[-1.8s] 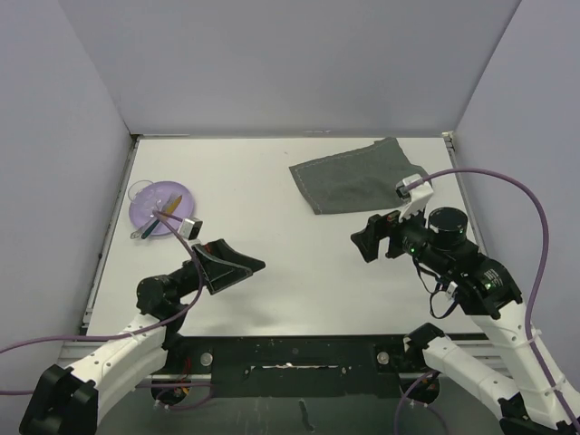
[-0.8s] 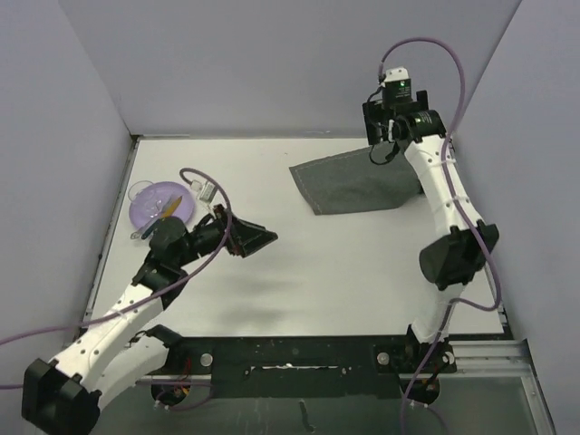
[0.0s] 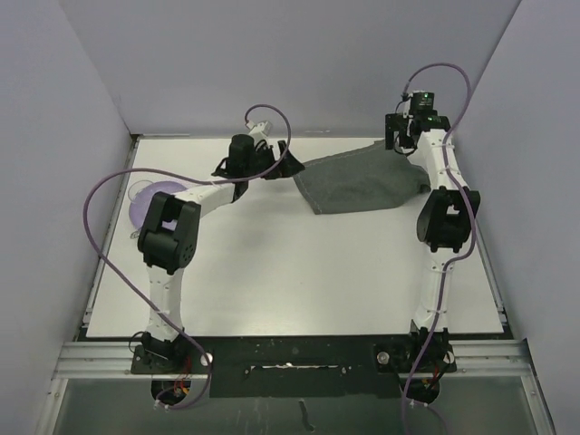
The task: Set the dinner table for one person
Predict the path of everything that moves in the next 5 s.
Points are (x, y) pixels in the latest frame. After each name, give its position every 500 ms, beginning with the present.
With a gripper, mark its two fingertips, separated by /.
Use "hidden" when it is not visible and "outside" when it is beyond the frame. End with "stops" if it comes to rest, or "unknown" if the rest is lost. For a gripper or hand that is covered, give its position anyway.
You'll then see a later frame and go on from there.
dark grey cloth placemat: (361, 179) (361, 179) (361, 179) (361, 181) (362, 183) (362, 183) (365, 184) (369, 186) (340, 187) (308, 189) (299, 192)
robot's left gripper: (284, 168)/(303, 166) (287, 169)/(306, 167) (286, 164)/(305, 161) (292, 170)/(305, 167) (283, 179)/(298, 174) (280, 183)/(295, 177) (296, 183)/(300, 181) (303, 189)/(304, 188) (279, 177)/(280, 177) (244, 162)/(246, 162) (240, 167)/(242, 167)
robot's right gripper: (389, 147)/(420, 144) (385, 158)/(413, 157) (386, 160)/(414, 159) (387, 165)/(416, 164) (388, 164)/(416, 164) (385, 157)/(414, 157) (383, 159)/(412, 159) (383, 158)/(413, 157) (380, 146)/(412, 144) (355, 151)/(383, 148) (327, 172)/(343, 173)

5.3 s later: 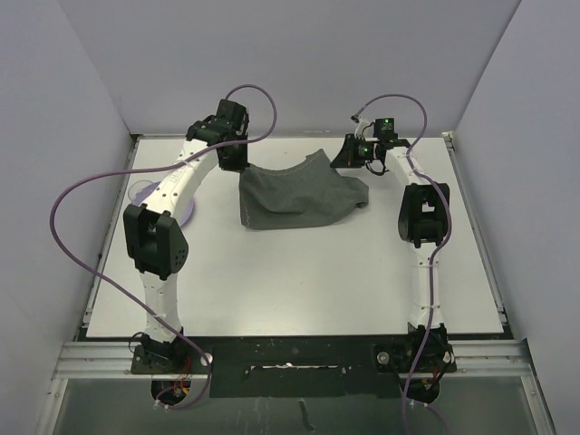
dark grey cloth placemat: (299, 193) (299, 193) (302, 192) (306, 189) (294, 157) (297, 202) (309, 249) (311, 246) (315, 241) stops
robot's left gripper: (241, 170)/(242, 170) (240, 171)/(241, 171) (238, 170)/(239, 170) (236, 171)/(237, 171) (212, 128)/(213, 128) (211, 158)/(212, 158) (242, 171)/(243, 171) (248, 171)/(249, 171) (258, 169)/(259, 170) (254, 173)/(255, 173) (250, 175)/(251, 176)
robot's right gripper: (330, 166)/(331, 166) (324, 165)/(337, 166) (328, 173)/(329, 173) (339, 152)/(341, 152) (367, 126)/(370, 125) (363, 169)/(366, 168) (348, 206)/(372, 196) (363, 183)/(394, 179) (354, 194)/(364, 193) (359, 195)/(363, 194) (360, 183)/(364, 183)

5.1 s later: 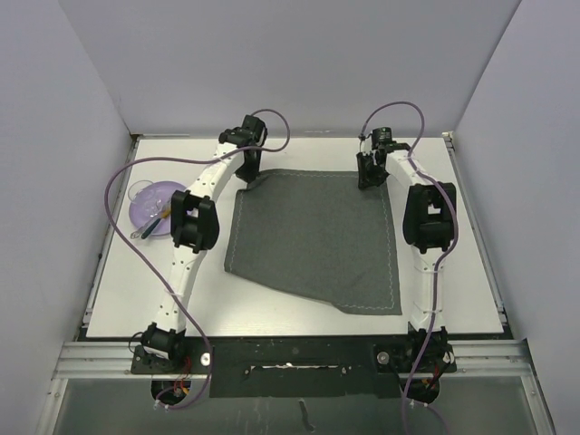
robot's left gripper: (247, 180)/(249, 180) (218, 180)/(246, 184) (215, 181)/(249, 179) (215, 270)/(243, 253) (217, 291)/(239, 267) (229, 285)/(246, 264) (242, 270)/(243, 270) (259, 217)/(260, 216) (282, 233)/(289, 231) (262, 236)/(291, 228) (258, 203)/(288, 198)
robot's right gripper: (360, 186)/(364, 186) (359, 187)/(363, 186) (328, 187)/(335, 185) (298, 281)/(311, 272) (299, 297)/(313, 287) (298, 299)/(312, 289) (298, 299)/(312, 289) (293, 307)/(306, 296) (292, 302)/(305, 293) stops

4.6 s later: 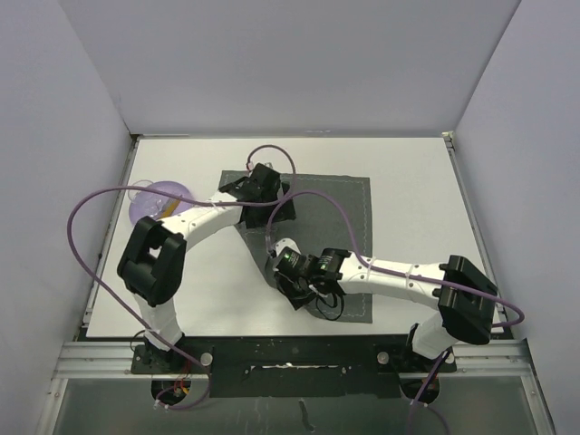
dark grey cloth placemat: (310, 239) (310, 239) (310, 239) (310, 239) (308, 240) (303, 241) (298, 243) (295, 245) stops
robot's left gripper: (264, 224)/(293, 217) (245, 215)/(275, 210) (225, 247)/(253, 240) (232, 240)/(256, 235) (243, 237)/(251, 235) (247, 239)/(249, 239) (245, 232)/(246, 232) (240, 225)/(241, 224) (239, 238)/(240, 238) (238, 246)/(241, 245) (240, 251)/(241, 251)
robot's right gripper: (294, 302)/(304, 294) (297, 301)/(307, 294) (301, 305)/(311, 297) (303, 305)/(313, 297) (304, 306)/(314, 299) (305, 306)/(315, 299) (303, 305)/(312, 298) (302, 309)/(311, 302) (308, 308)/(317, 301) stops

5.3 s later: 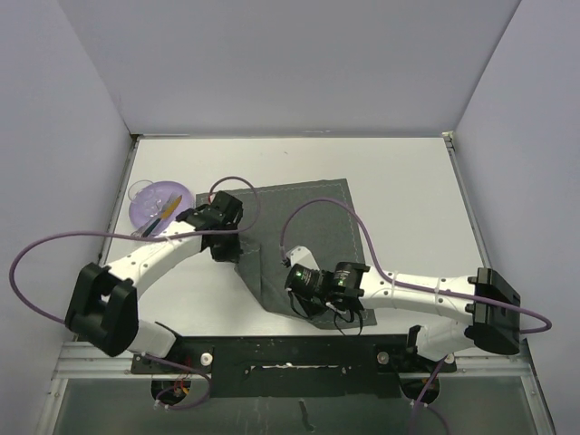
dark grey cloth placemat: (293, 248) (290, 252) (289, 256) (290, 254) (292, 248) (298, 240) (309, 233) (308, 234) (305, 235) (302, 237) (301, 237)
robot's left gripper: (236, 260)/(237, 260) (220, 286)/(221, 286) (223, 297)/(224, 296) (223, 301)/(224, 301) (223, 303)/(224, 302) (233, 289)/(234, 289) (231, 279)/(232, 279) (224, 285)/(226, 285) (209, 297)/(241, 285) (223, 254)/(254, 245) (219, 243)/(248, 233)
robot's right gripper: (309, 309)/(318, 302) (307, 279)/(316, 273) (309, 220)/(311, 219) (295, 212)/(296, 211) (298, 202)/(300, 201) (317, 191)/(318, 190) (332, 183)/(333, 183) (333, 183)/(335, 182) (331, 183)/(332, 183) (301, 187)/(311, 183) (337, 223)/(339, 223)

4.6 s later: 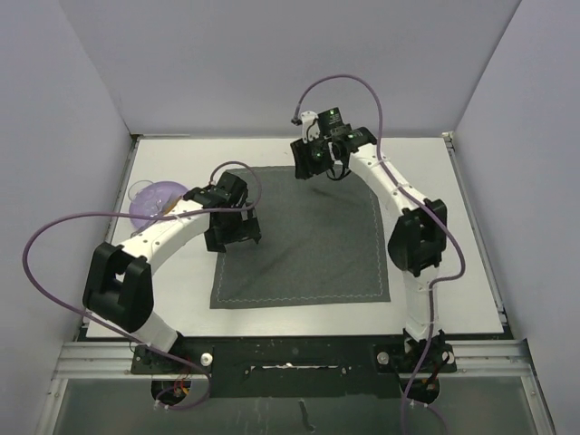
dark grey cloth placemat: (301, 237) (301, 237) (301, 237) (301, 237) (300, 237) (298, 233) (293, 231) stops
robot's left gripper: (225, 249)/(256, 241) (220, 245)/(249, 235) (228, 239)/(256, 229) (228, 218)/(255, 210) (240, 207)/(241, 207) (239, 200)/(240, 200) (232, 200)/(233, 200) stops
robot's right gripper: (298, 176)/(308, 171) (347, 250)/(349, 249) (362, 274)/(364, 273) (360, 282)/(362, 281) (360, 275)/(362, 274) (362, 270)/(364, 270) (362, 275)/(364, 275) (362, 275)/(364, 275) (362, 274)/(364, 274) (357, 211)/(359, 210) (350, 189)/(352, 189)

